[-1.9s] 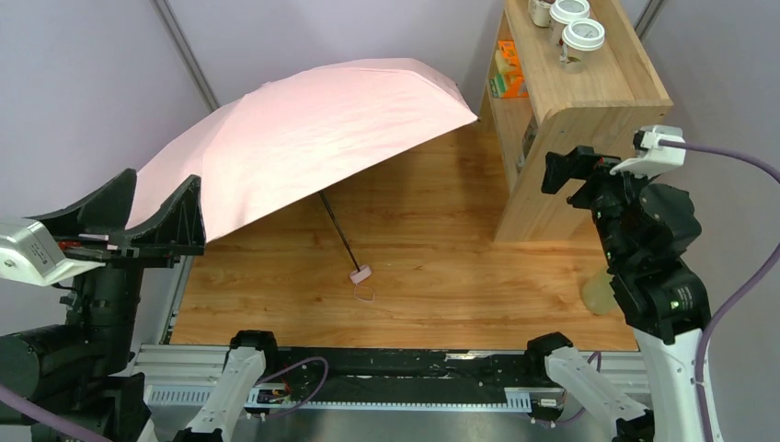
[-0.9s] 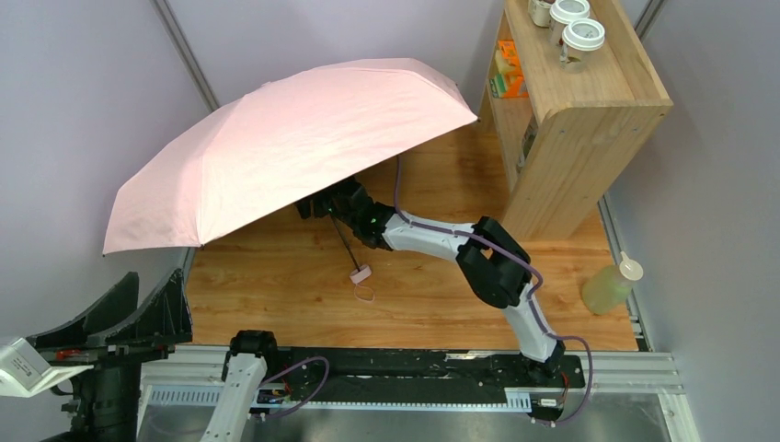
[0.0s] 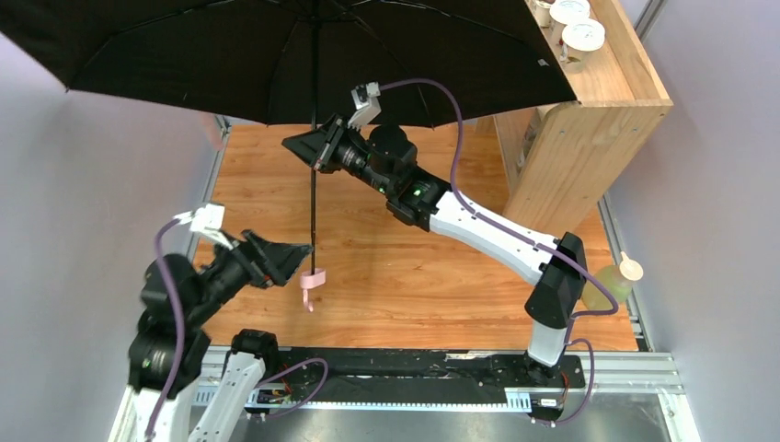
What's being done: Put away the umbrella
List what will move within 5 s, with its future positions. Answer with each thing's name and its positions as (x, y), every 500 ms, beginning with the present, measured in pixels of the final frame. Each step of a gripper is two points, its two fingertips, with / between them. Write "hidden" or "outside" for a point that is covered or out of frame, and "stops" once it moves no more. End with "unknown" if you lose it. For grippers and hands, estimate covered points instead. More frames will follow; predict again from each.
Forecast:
pink umbrella with black lining: (305, 76) (290, 88) (275, 76) (286, 89) (297, 102) (306, 117) (296, 105) (283, 99) (283, 148) (314, 116) (318, 134)
robot's left gripper: (288, 243)/(310, 244) (319, 251)/(326, 252) (311, 258)/(311, 258) (297, 264)/(297, 264) (295, 263)/(295, 263) (295, 259)/(295, 259) (306, 270)/(306, 270) (310, 252)/(314, 252) (321, 226)/(321, 226) (311, 238)/(325, 239) (325, 221)/(325, 221)
robot's right gripper: (285, 142)/(286, 142) (274, 165)/(275, 165) (254, 108)/(274, 112) (287, 78)/(306, 86) (305, 76)/(322, 86) (306, 96)/(311, 99) (305, 122)/(309, 125) (260, 92)/(264, 94) (280, 190)/(285, 190) (291, 142)/(295, 143) (290, 184)/(294, 185)

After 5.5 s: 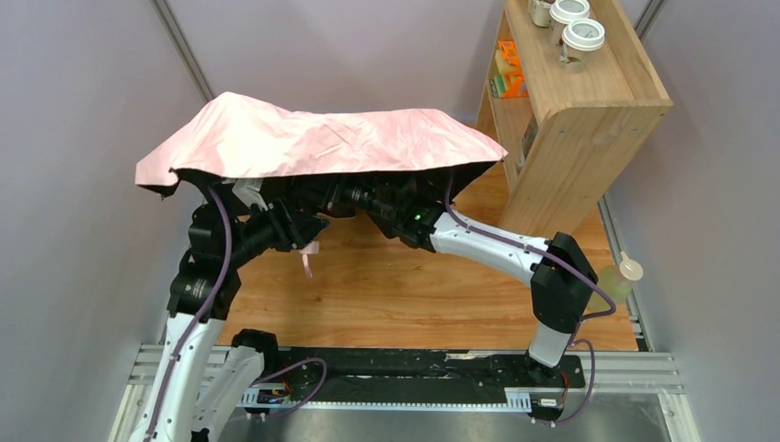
pink umbrella with black lining: (319, 156) (336, 144) (364, 204) (375, 231) (371, 236) (364, 229) (359, 223) (346, 234) (347, 213) (343, 220) (336, 215)
robot's left gripper: (313, 220)/(328, 220) (250, 259)/(268, 268) (178, 244)/(203, 255) (304, 184)/(321, 183) (281, 216)/(299, 225) (324, 186)/(335, 188) (321, 182)/(321, 182) (303, 184)/(316, 187) (261, 219)/(279, 217) (311, 200)/(321, 197) (301, 193)/(319, 193)
robot's right gripper: (295, 189)/(298, 190) (312, 166)/(316, 164) (344, 207)/(344, 202) (345, 224)/(344, 218) (341, 220)/(341, 214) (333, 234)/(333, 228) (329, 237)/(332, 221) (333, 247)/(335, 235) (351, 230)/(349, 222) (345, 244)/(341, 233) (336, 242)/(337, 231)

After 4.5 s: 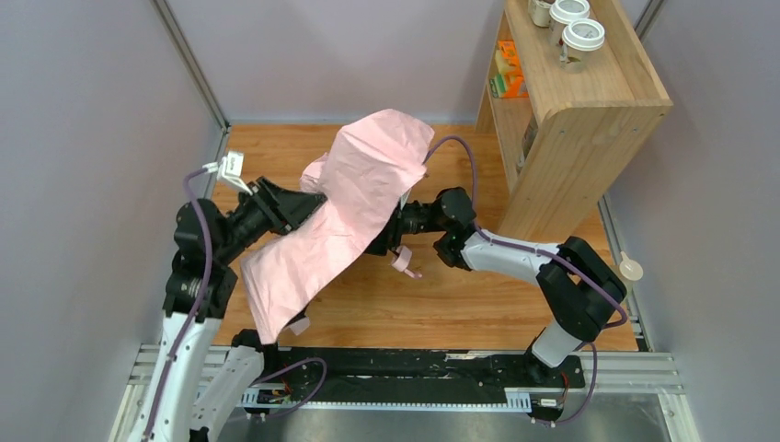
pink umbrella with black lining: (342, 221) (335, 215) (358, 190) (368, 187) (359, 196) (355, 214) (357, 208) (381, 189) (397, 179) (391, 187) (383, 184)
robot's left gripper: (315, 197)/(324, 194) (296, 194)/(314, 195) (260, 248)/(283, 244) (313, 215)/(328, 211) (302, 236)/(317, 243) (274, 198)/(299, 198) (290, 203)/(309, 204) (313, 192)/(328, 194) (335, 196)/(336, 196) (329, 227)/(329, 227) (322, 230)/(334, 232)
robot's right gripper: (342, 246)/(339, 234) (339, 239)/(339, 228) (350, 216)/(353, 206) (342, 228)/(343, 216) (351, 225)/(354, 213) (354, 242)/(354, 229) (355, 235)/(357, 222) (368, 209)/(379, 198) (364, 207)/(374, 196) (359, 218)/(365, 209) (359, 225)/(360, 214)

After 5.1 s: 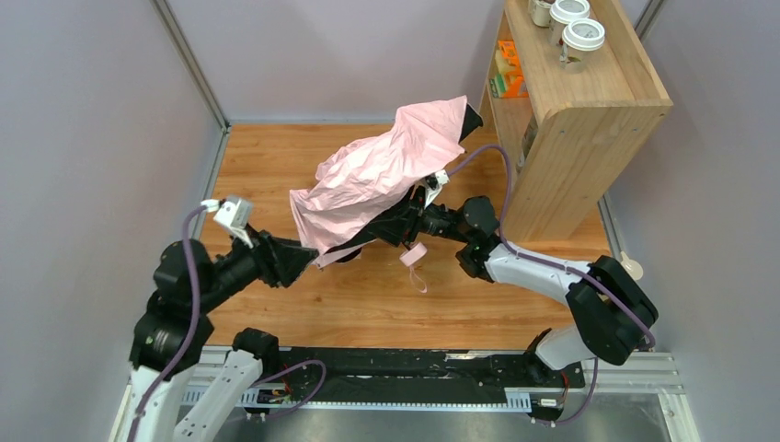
pink umbrella with black lining: (380, 183) (380, 183) (368, 192) (359, 230) (361, 224) (358, 185) (350, 193) (356, 179) (356, 185) (350, 189) (347, 188)
robot's left gripper: (303, 242)/(318, 248) (295, 193)/(313, 203) (343, 192)/(347, 194) (339, 196)/(339, 196) (341, 202)/(346, 209) (302, 214)/(319, 221) (299, 197)/(321, 205) (293, 168)/(312, 188) (367, 174)/(382, 197) (371, 189)/(375, 200) (344, 215)/(344, 215)
robot's right gripper: (360, 224)/(362, 213) (360, 231)/(361, 218) (357, 236)/(356, 225) (366, 253)/(366, 235) (364, 257)/(367, 245) (354, 224)/(356, 220) (352, 226)/(354, 222) (354, 217)/(357, 212) (355, 221)/(357, 216) (353, 223)/(355, 219) (357, 214)/(359, 211)

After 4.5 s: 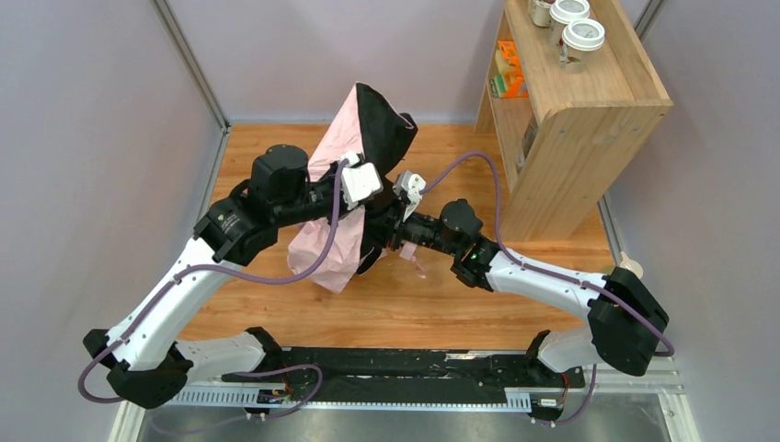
robot's left gripper: (372, 191)/(373, 196) (343, 224)/(343, 224) (340, 188)/(357, 220) (363, 186)/(369, 210) (358, 173)/(363, 187) (344, 205)/(344, 205) (354, 239)/(355, 242) (275, 143)/(308, 148) (315, 132)/(347, 136) (334, 128)/(342, 130) (364, 136)/(364, 136)
robot's right gripper: (353, 222)/(355, 217) (356, 213)/(359, 210) (353, 214)/(355, 211) (348, 213)/(350, 209) (348, 214)/(350, 210) (349, 207)/(351, 203) (347, 205)/(348, 202) (358, 213)/(360, 209) (359, 223)/(362, 219) (359, 226)/(361, 221) (355, 220)/(358, 216)

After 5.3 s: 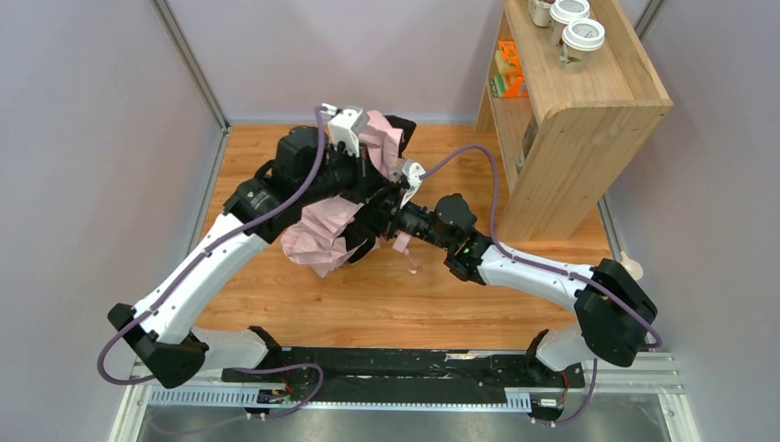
pink umbrella with black lining: (349, 198) (349, 200) (364, 193) (366, 193) (363, 195) (363, 199) (366, 191) (329, 197) (315, 214) (317, 242) (322, 247)
robot's left gripper: (389, 180)/(389, 180) (379, 169)/(397, 176) (306, 183)/(323, 198) (275, 202)/(298, 202) (304, 186)/(320, 178) (332, 166)/(344, 158) (340, 155)/(341, 154) (318, 152)/(322, 151) (311, 162)/(316, 160) (329, 192)/(334, 191) (341, 202)/(345, 200)
robot's right gripper: (349, 210)/(352, 206) (361, 214)/(363, 210) (381, 201)/(382, 197) (381, 199)/(380, 196) (382, 198)/(381, 195) (381, 204)/(380, 200) (384, 202)/(382, 197) (395, 218)/(418, 201) (344, 282)/(345, 274) (323, 291)/(323, 291) (332, 238)/(332, 238)

